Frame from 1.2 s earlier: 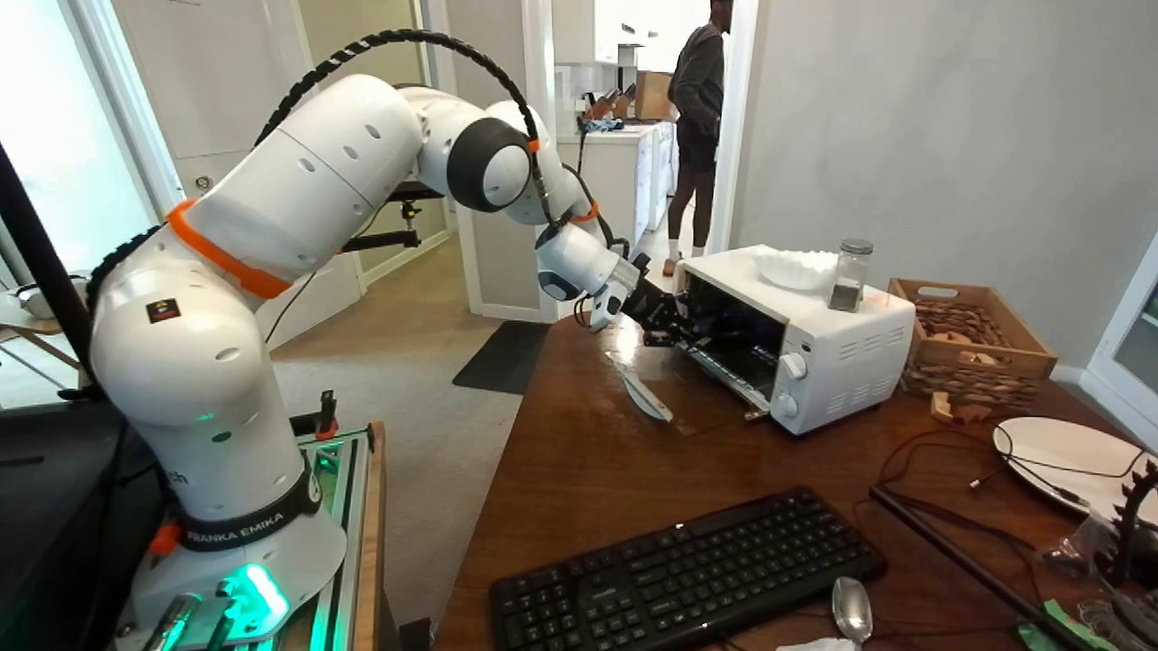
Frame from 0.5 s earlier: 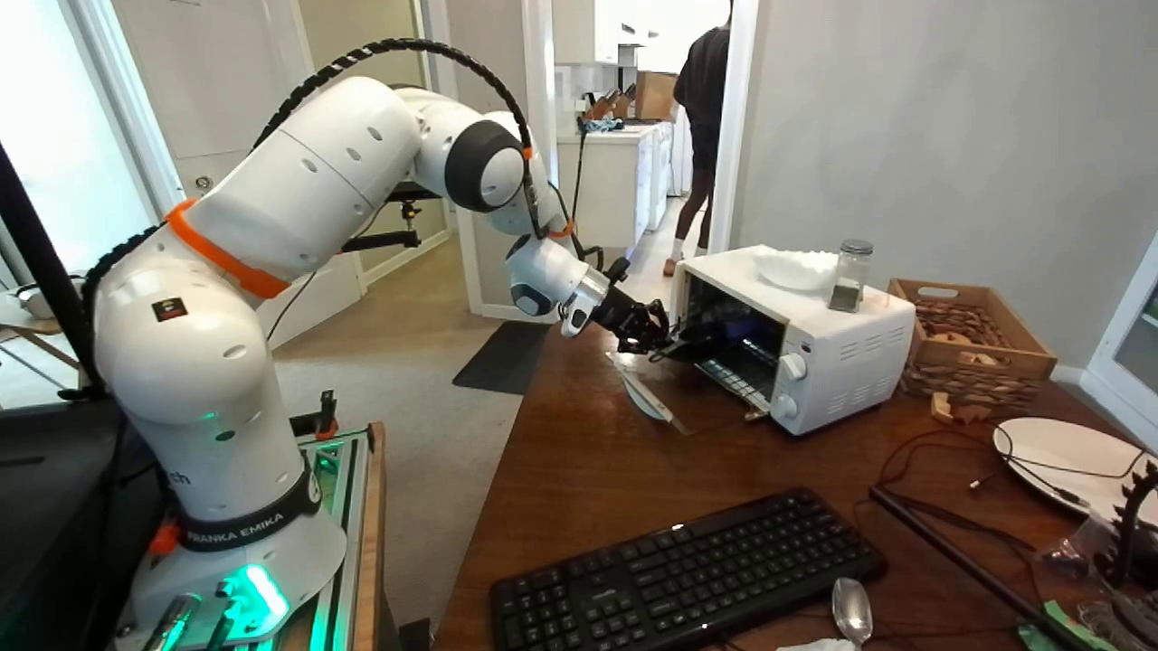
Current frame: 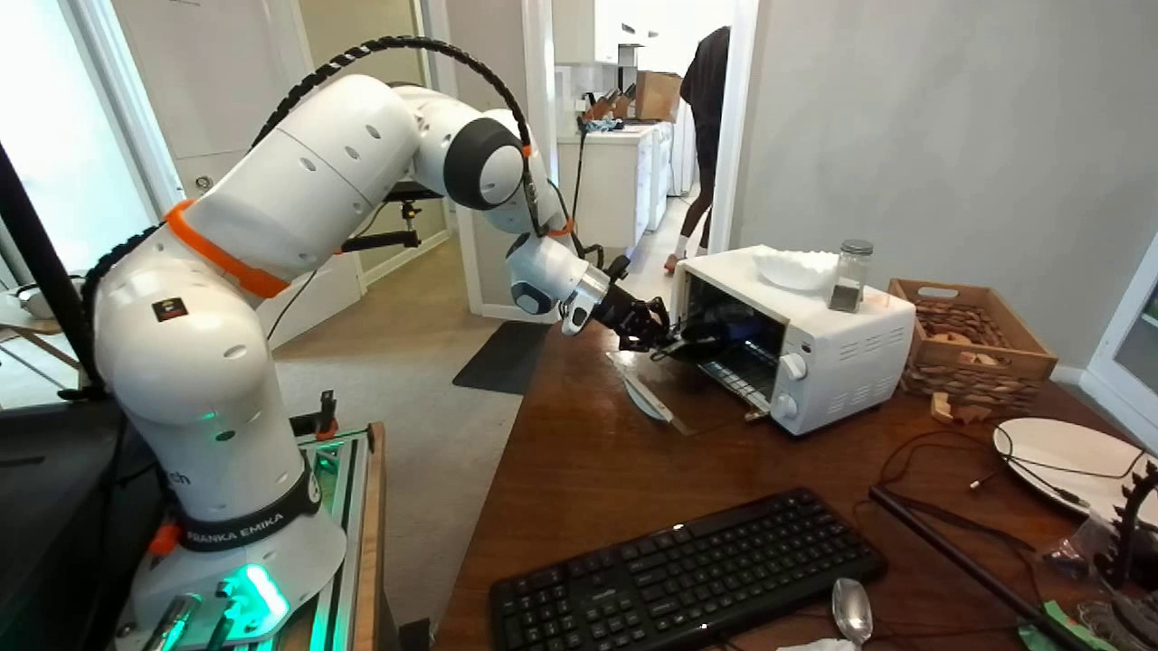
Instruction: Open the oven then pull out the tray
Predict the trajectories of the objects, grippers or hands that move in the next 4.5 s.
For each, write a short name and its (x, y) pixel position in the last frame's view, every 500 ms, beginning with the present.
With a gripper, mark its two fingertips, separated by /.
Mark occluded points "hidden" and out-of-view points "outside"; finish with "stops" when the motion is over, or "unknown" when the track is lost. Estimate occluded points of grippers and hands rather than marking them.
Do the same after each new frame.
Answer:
black oven tray: (722, 349) (722, 346) (714, 347) (706, 348) (705, 361) (707, 379) (691, 389) (662, 416) (624, 437) (587, 457)
blue tape roll: (747, 335) (744, 331) (732, 329) (720, 327) (720, 338) (726, 357) (713, 363) (678, 385) (628, 410) (578, 436)
small black pan: (700, 338) (699, 336) (693, 340) (687, 344) (688, 361) (692, 383) (671, 392) (636, 429) (606, 456) (576, 483)
gripper: (675, 348)/(679, 345) (678, 343)/(682, 339) (669, 349)/(673, 345) (658, 355)/(662, 351) (654, 376)/(657, 372) (655, 393)/(659, 389) (633, 385)/(637, 381) (613, 375)/(617, 371) (615, 367)/(618, 363) (612, 364)/(616, 360)

